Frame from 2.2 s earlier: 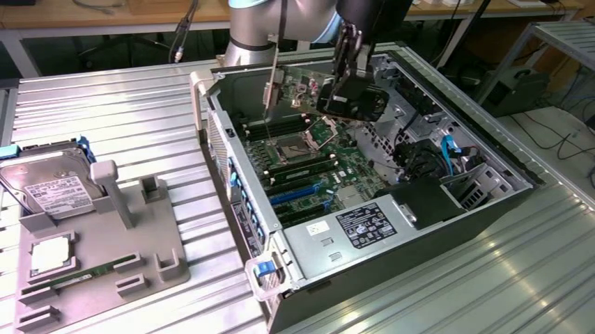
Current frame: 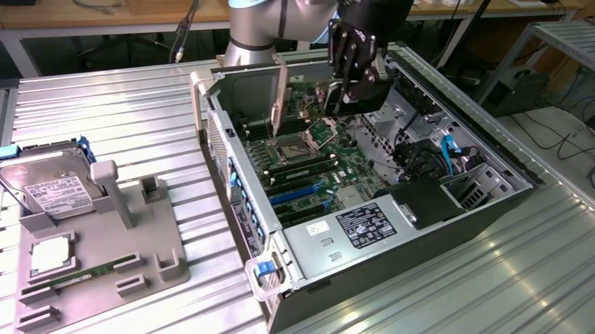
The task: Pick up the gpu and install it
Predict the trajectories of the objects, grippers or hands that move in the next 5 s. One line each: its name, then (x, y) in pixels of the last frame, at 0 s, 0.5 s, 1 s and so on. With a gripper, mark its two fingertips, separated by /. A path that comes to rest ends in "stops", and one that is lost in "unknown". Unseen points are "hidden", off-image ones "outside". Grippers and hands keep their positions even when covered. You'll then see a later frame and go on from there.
graphics card with metal bracket: (331, 95) (331, 95) (331, 96) (332, 97) (332, 97) (331, 98) (330, 99) (329, 101) (328, 102) (325, 106) (322, 110)
gripper: (337, 102)/(342, 111) (337, 102)/(342, 111) (336, 102)/(342, 111) (336, 103)/(342, 112) (336, 103)/(342, 112) (336, 103)/(342, 112) (335, 104)/(341, 112) (333, 104)/(339, 112) (331, 107)/(337, 115) (329, 110)/(335, 118) (324, 114)/(330, 122)

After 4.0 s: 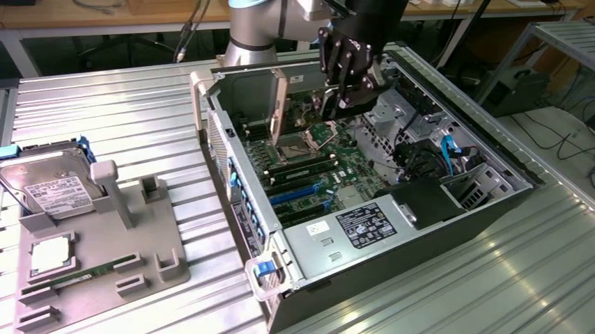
graphics card with metal bracket: (328, 102) (325, 106) (322, 110) (318, 114) (315, 118) (314, 120) (312, 123) (310, 125) (309, 128) (309, 130) (309, 133)
gripper: (331, 107)/(337, 115) (329, 110)/(335, 118) (324, 114)/(330, 122) (320, 117)/(326, 125) (318, 120)/(323, 128) (317, 122)/(323, 130) (316, 125)/(321, 133) (315, 127)/(320, 135) (313, 129)/(318, 137) stops

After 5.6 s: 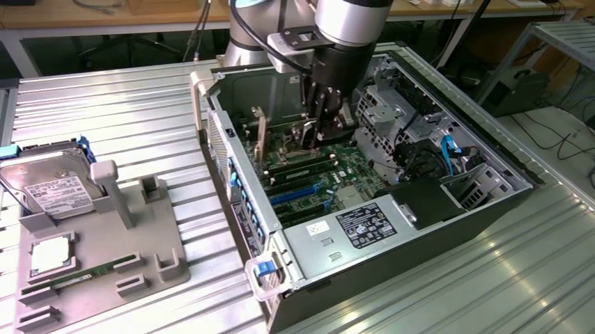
graphics card with metal bracket: (308, 135) (307, 138) (307, 140) (306, 142) (305, 146) (305, 149) (303, 152) (302, 155) (303, 157) stops
gripper: (312, 136)/(317, 145) (311, 138)/(316, 147) (310, 140)/(315, 148) (311, 143)/(316, 151) (311, 145)/(316, 154) (309, 150)/(314, 158) (308, 153)/(312, 161) (306, 154)/(311, 163) (307, 157)/(312, 165) (308, 159)/(313, 168) (309, 162)/(313, 170)

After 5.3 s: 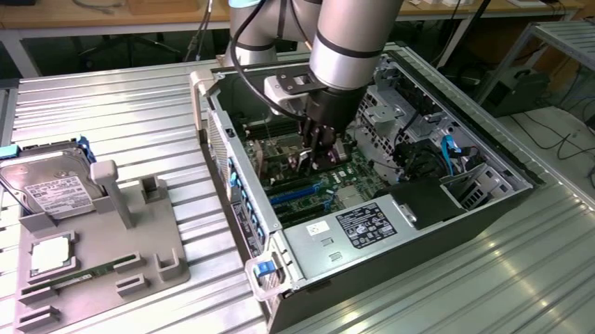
graphics card with metal bracket: (303, 162) (303, 164) (302, 165) (302, 166) (302, 167) (302, 169) (301, 170) (300, 172) stops
gripper: (308, 163)/(313, 172) (308, 165)/(313, 173) (308, 165)/(312, 174) (308, 166)/(312, 175) (308, 168)/(312, 176) (307, 169)/(312, 178) (306, 170)/(311, 179) stops

